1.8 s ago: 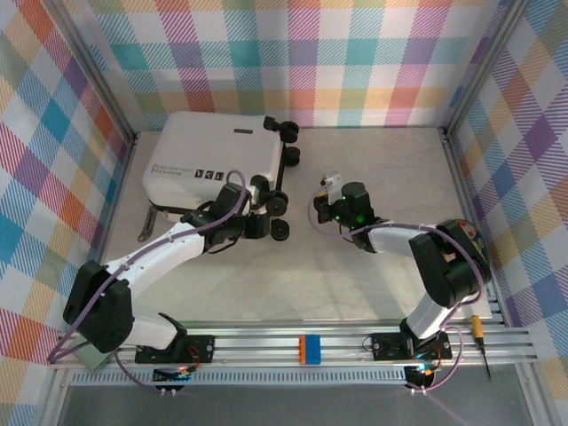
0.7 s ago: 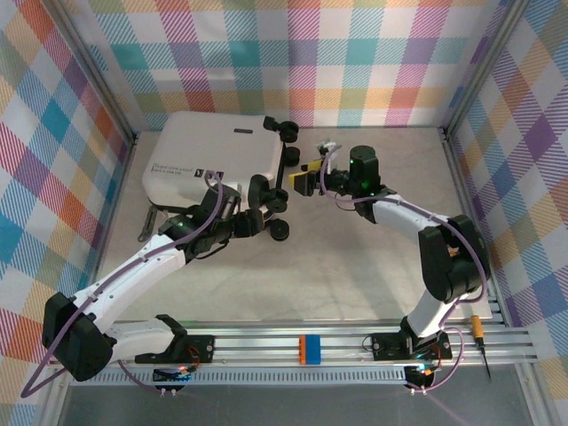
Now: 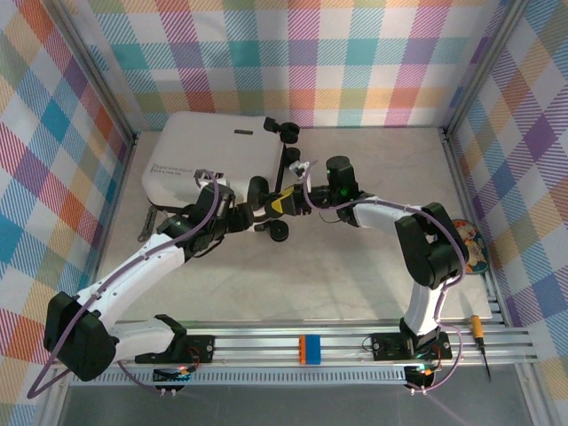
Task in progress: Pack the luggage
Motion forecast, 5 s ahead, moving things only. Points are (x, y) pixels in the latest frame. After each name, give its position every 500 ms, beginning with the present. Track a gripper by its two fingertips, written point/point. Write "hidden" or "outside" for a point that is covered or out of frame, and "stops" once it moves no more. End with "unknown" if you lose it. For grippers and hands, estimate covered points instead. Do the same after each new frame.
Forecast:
white wheeled suitcase: (219, 169) (227, 169) (241, 163) stops
left gripper: (258, 209)/(261, 220) (253, 205)/(256, 217) (259, 201)/(262, 215) (280, 199)/(282, 217) (298, 195)/(299, 215) (295, 194)/(296, 214) (292, 192)/(292, 213) (290, 192)/(290, 212) (286, 190)/(287, 210) (276, 189)/(281, 207) (279, 195)/(283, 212)
right gripper: (271, 205)/(283, 189) (266, 212)/(280, 198) (269, 215)/(284, 201) (288, 231)/(306, 215) (317, 234)/(336, 224) (317, 238)/(336, 228) (317, 241)/(335, 231) (313, 242)/(331, 231) (308, 242)/(325, 230) (296, 236)/(310, 224) (288, 229)/(301, 216)

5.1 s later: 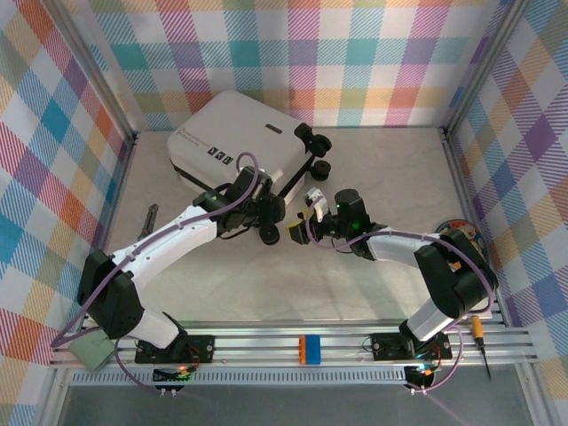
white wheeled suitcase: (242, 159) (242, 159) (242, 159) (240, 165) (239, 171) (237, 173) (236, 174) (238, 175) (245, 175) (246, 175) (257, 175)
left gripper: (280, 196)/(284, 213) (281, 191)/(286, 208) (275, 193)/(280, 210) (260, 205)/(266, 223) (252, 214)/(256, 232) (248, 216)/(252, 234) (244, 219)/(248, 236) (244, 218)/(249, 236) (246, 218)/(250, 237) (243, 218)/(247, 237) (232, 204)/(237, 222)
right gripper: (287, 227)/(299, 214) (289, 233)/(301, 219) (283, 235)/(291, 217) (273, 243)/(280, 227) (261, 236)/(266, 225) (261, 230)/(265, 223) (278, 217)/(282, 212) (296, 203)/(299, 199) (304, 203)/(308, 199) (310, 202)/(314, 199) (310, 212)/(314, 208)

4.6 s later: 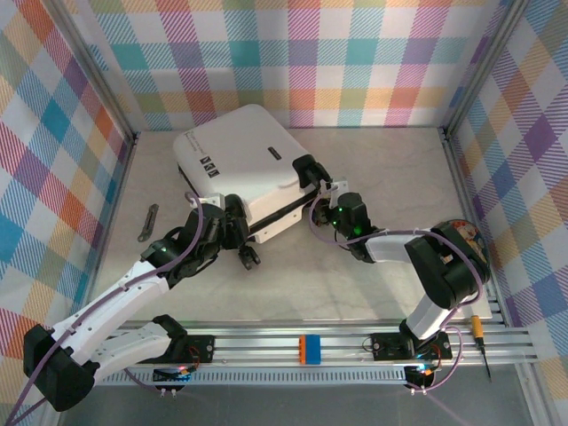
white wheeled suitcase: (245, 175) (259, 174) (274, 174) (280, 174) (280, 174) (280, 174) (280, 174) (280, 174) (279, 178) (281, 188) (280, 191)
left gripper: (241, 218)/(246, 237) (230, 200)/(234, 218) (218, 182)/(223, 199) (225, 181)/(229, 197) (261, 203)/(261, 219) (298, 226)/(295, 244) (299, 224)/(295, 242) (300, 221)/(296, 241) (299, 225)/(294, 245) (290, 242)/(280, 264) (279, 247)/(268, 267)
right gripper: (311, 201)/(315, 198) (310, 214)/(314, 210) (309, 227)/(312, 223) (308, 231)/(311, 228) (308, 231)/(311, 227) (308, 231)/(312, 227) (309, 231)/(313, 227) (310, 231)/(313, 227) (320, 219)/(324, 216) (353, 188)/(356, 185) (359, 193)/(361, 189)

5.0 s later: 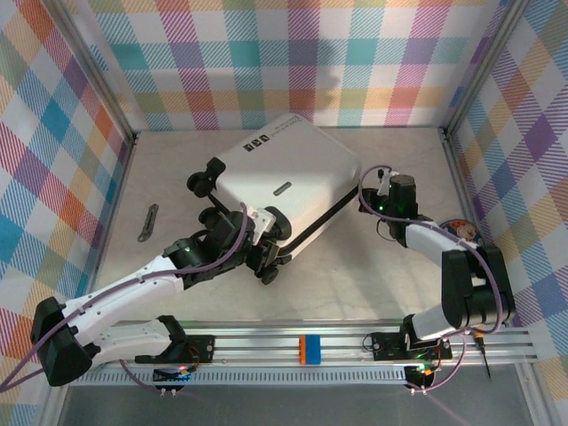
white wheeled suitcase: (280, 191) (285, 185) (290, 179) (295, 174) (295, 173) (296, 171) (298, 170) (302, 170) (305, 170) (314, 170) (325, 170)
left gripper: (279, 247)/(268, 267) (255, 223)/(250, 241) (231, 199)/(232, 215) (213, 181)/(220, 195) (223, 185)/(235, 196) (226, 185)/(240, 196) (224, 184)/(239, 197) (226, 178)/(240, 192) (231, 167)/(242, 182) (239, 159)/(248, 174) (248, 154)/(253, 170)
right gripper: (359, 193)/(361, 189) (353, 203)/(356, 199) (348, 213)/(352, 210) (344, 221)/(348, 218) (343, 221)/(347, 218) (341, 224)/(344, 221) (337, 228)/(341, 225) (338, 231)/(342, 228) (339, 231)/(342, 228) (341, 232)/(345, 229) (346, 234)/(349, 231)

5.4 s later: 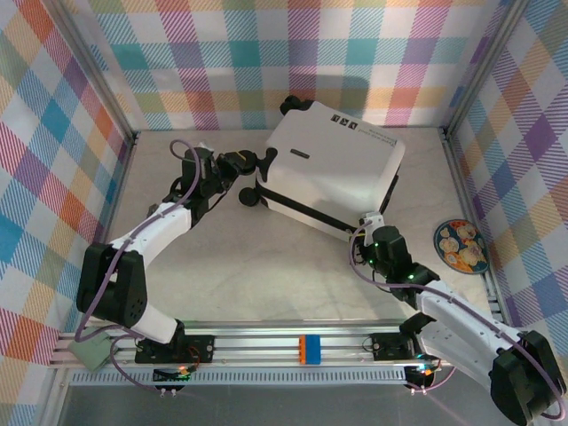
white wheeled suitcase: (326, 170) (326, 168) (315, 172) (298, 168) (297, 170) (292, 172) (288, 175) (287, 176) (287, 174) (292, 180) (295, 185)
left gripper: (245, 154)/(250, 170) (240, 146)/(239, 162) (233, 136)/(226, 154) (217, 131)/(210, 148) (216, 132)/(209, 148) (252, 138)/(250, 153) (286, 148)/(287, 163) (308, 173)/(308, 187) (304, 171)/(304, 185) (294, 172)/(294, 185) (289, 175)/(289, 188)
right gripper: (351, 234)/(355, 232) (362, 232)/(366, 229) (336, 241)/(341, 238) (324, 237)/(328, 234) (319, 239)/(323, 236) (306, 242)/(310, 239) (295, 244)/(299, 242) (293, 243)/(297, 240) (302, 238)/(306, 235) (307, 247)/(312, 244) (313, 252)/(318, 249)

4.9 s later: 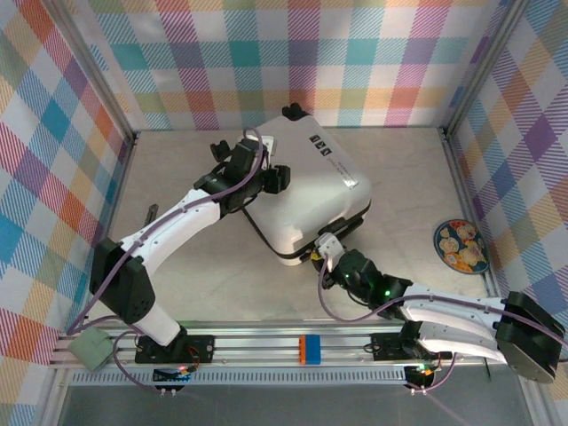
white wheeled suitcase: (296, 185) (294, 183) (299, 183) (303, 183) (287, 185) (275, 187) (274, 186) (273, 186) (264, 190) (250, 195) (248, 196)
left gripper: (287, 172)/(287, 185) (301, 184)/(299, 197) (294, 181)/(292, 195) (285, 179)/(282, 193) (290, 181)/(286, 196) (313, 184)/(308, 199) (305, 186)/(300, 201) (296, 189)/(293, 203) (277, 187)/(274, 201) (253, 181)/(250, 196) (282, 188)/(279, 203)
right gripper: (311, 254)/(316, 250) (320, 246)/(324, 244) (333, 244)/(337, 241) (337, 243)/(341, 239) (301, 251)/(306, 248) (285, 253)/(290, 249) (307, 243)/(311, 239) (328, 233)/(333, 229) (314, 243)/(318, 240) (280, 260)/(284, 257) (276, 262)/(279, 259)

